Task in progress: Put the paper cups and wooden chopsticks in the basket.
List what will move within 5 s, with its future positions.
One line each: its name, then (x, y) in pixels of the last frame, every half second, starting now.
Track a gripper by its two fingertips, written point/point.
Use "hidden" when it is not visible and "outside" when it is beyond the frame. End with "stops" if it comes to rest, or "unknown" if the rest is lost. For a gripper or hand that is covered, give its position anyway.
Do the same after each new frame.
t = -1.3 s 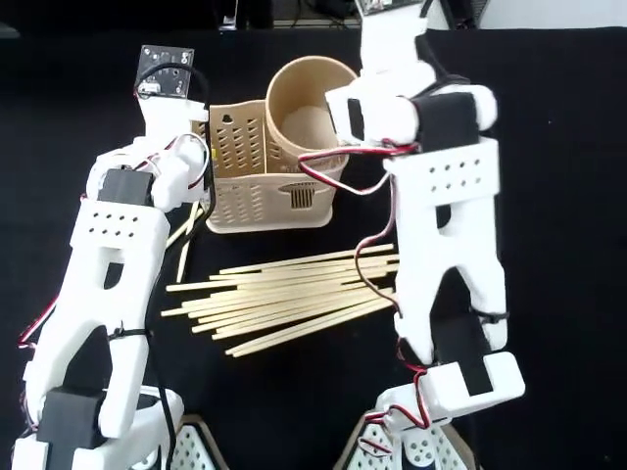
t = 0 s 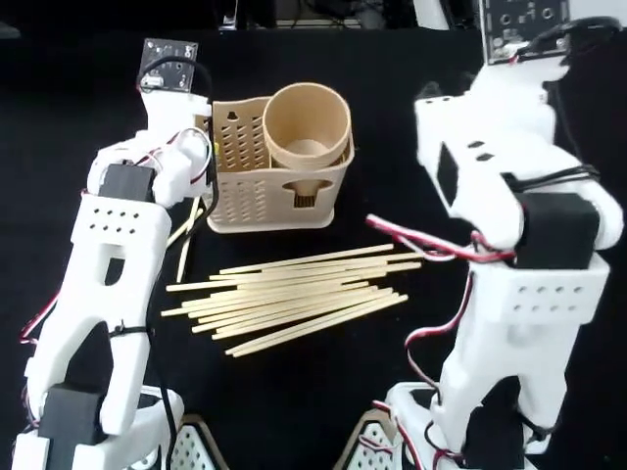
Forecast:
wooden chopstick: (194, 211) (194, 211) (194, 211) (194, 211) (194, 211) (190, 210) (171, 206) (143, 199) (124, 193) stops
wooden chopstick: (138, 272) (138, 272) (138, 272) (138, 272) (138, 272) (138, 272) (130, 269) (110, 273) (93, 281) (94, 276) hidden
left gripper: (194, 157)/(216, 153) (166, 173)/(190, 170) (138, 190)/(164, 187) (125, 220)/(152, 219) (152, 248)/(180, 255) (155, 245)/(182, 256) (143, 238)/(160, 247) (113, 242)/(123, 246) (83, 256)/(97, 261) (95, 230)/(112, 235) (120, 179)/(136, 181)
right gripper: (427, 86)/(470, 78) (429, 104)/(470, 99) (431, 121)/(470, 119) (428, 150)/(465, 149) (408, 219)/(439, 217) (388, 258)/(416, 256) (380, 266)/(408, 264) stops

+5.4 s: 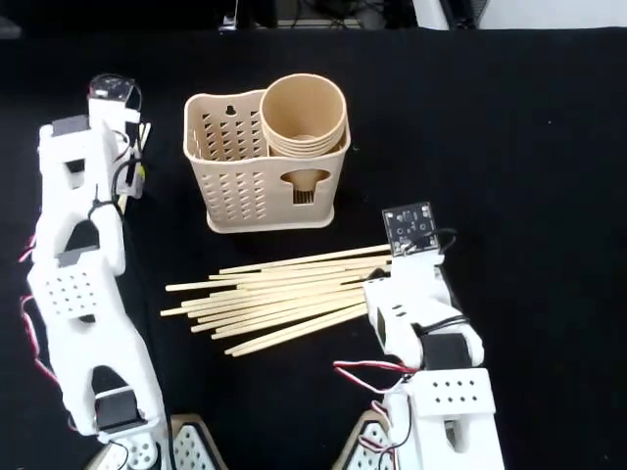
wooden chopstick: (127, 191) (129, 192) (117, 191) (66, 185) hidden (137, 74) (182, 72) (211, 72) (176, 82) (135, 98) (96, 122)
wooden chopstick: (123, 191) (125, 191) (112, 190) (61, 183) hidden (132, 74) (178, 72) (208, 73) (172, 83) (131, 100) (91, 125)
left gripper: (123, 168)/(141, 172) (132, 166)/(144, 170) (124, 162)/(133, 166) (63, 144)/(73, 147) (54, 90)/(66, 90) (129, 48)/(141, 46) (174, 33)/(187, 30) (201, 24)/(215, 19) (157, 34)/(172, 28) (111, 60)/(129, 52) (82, 116)/(103, 104)

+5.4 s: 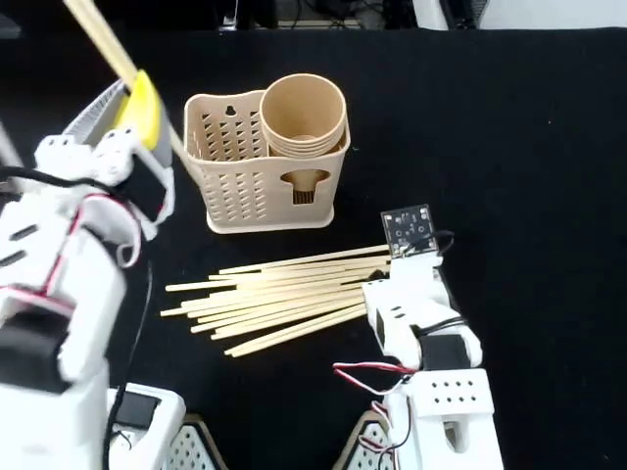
wooden chopstick: (139, 83) (179, 79) (209, 95) (238, 123) (254, 131) stops
wooden chopstick: (135, 86) (175, 80) (197, 90) (204, 104) (211, 142) stops
left gripper: (125, 80)/(142, 71) (166, 67)/(180, 62) (188, 75)/(208, 71) (192, 85)/(229, 81) (141, 136)/(179, 134) (118, 248)/(150, 250) (124, 299)/(154, 301) (127, 303)/(155, 303) stops
right gripper: (377, 273)/(406, 270) (377, 273)/(406, 270) (377, 273)/(406, 270) (377, 273)/(406, 270) (378, 272)/(406, 269) (365, 284)/(390, 276) (338, 313)/(354, 295) (320, 333)/(329, 309) (316, 339)/(323, 315) (316, 342)/(319, 326) (314, 340)/(316, 327)

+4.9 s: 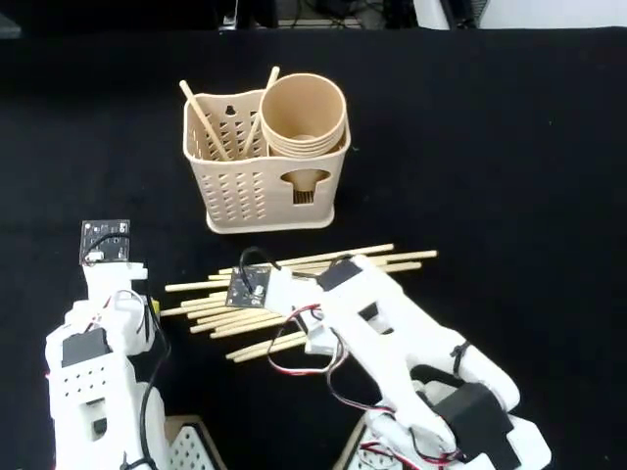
wooden chopstick: (323, 334) (326, 344) (326, 342) (325, 343) (310, 331) (265, 245) (228, 127) (204, 74) (219, 84) (221, 104) (216, 124)
wooden chopstick: (313, 330) (310, 338) (307, 328) (309, 340) (296, 325) (254, 238) (226, 120) (204, 68) (220, 79) (223, 102) (220, 125)
right gripper: (313, 339)/(315, 326) (315, 346)/(317, 332) (319, 345)/(326, 321) (316, 350)/(320, 331) (304, 336)/(308, 325) (278, 260)/(284, 250) (233, 141)/(244, 127) (189, 58)/(202, 50) (209, 78)/(222, 73) (277, 131)/(294, 124) (353, 186)/(375, 178)

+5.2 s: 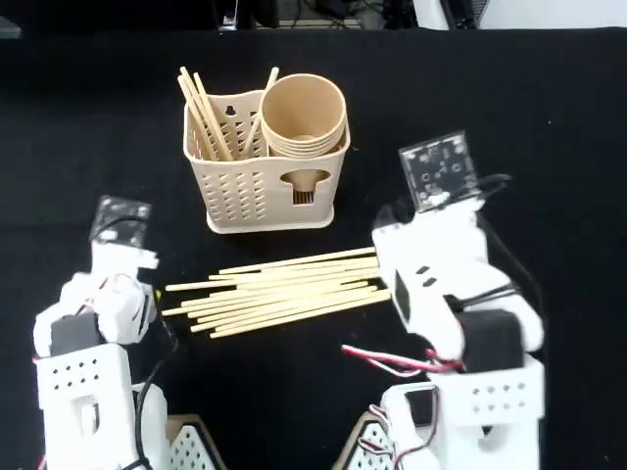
wooden chopstick: (299, 315) (299, 315) (299, 315) (299, 315) (291, 316) (284, 317) (283, 318) (301, 315) (298, 309) (299, 311) (298, 315)
left gripper: (128, 290)/(157, 294) (179, 293)/(203, 305) (230, 297)/(249, 315) (270, 300)/(286, 324) (278, 307)/(289, 326) (285, 314)/(293, 328) (281, 306)/(298, 330) (280, 297)/(294, 319) (282, 300)/(291, 314) (280, 300)/(292, 318) (280, 304)/(293, 324)
right gripper: (384, 209)/(408, 200) (410, 226)/(431, 218) (436, 244)/(455, 237) (454, 257)/(471, 251) stops

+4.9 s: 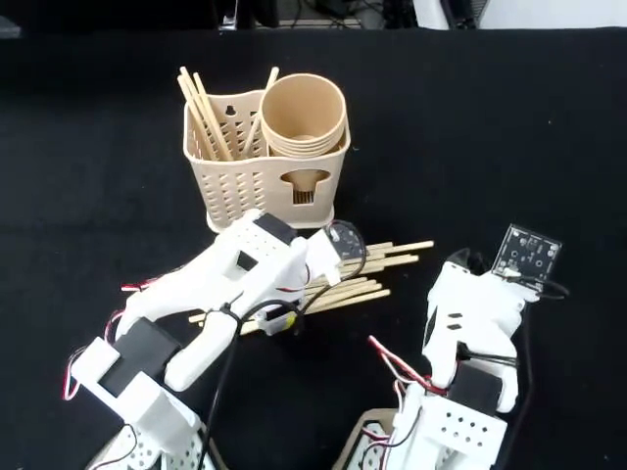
wooden chopstick: (300, 312) (291, 325) (290, 327) (295, 325) (305, 323) (307, 323) (306, 318) (305, 314) (304, 308) (304, 287) (306, 259)
left gripper: (278, 300)/(292, 321) (287, 319)/(296, 333) (288, 322)/(295, 334) (279, 310)/(287, 323) (270, 306)/(281, 324) (272, 320)/(283, 339) (274, 320)/(282, 333) (276, 318)/(282, 327) (279, 310)/(285, 320) (278, 290)/(284, 299) (273, 266)/(279, 275)
right gripper: (453, 257)/(470, 251) (453, 257)/(470, 251) (453, 257)/(470, 251) (453, 257)/(470, 251) (453, 257)/(470, 251) (453, 257)/(470, 251) (453, 257)/(470, 251) (455, 257)/(473, 252) (470, 259)/(486, 256) (489, 258)/(504, 257) (506, 255)/(520, 254)

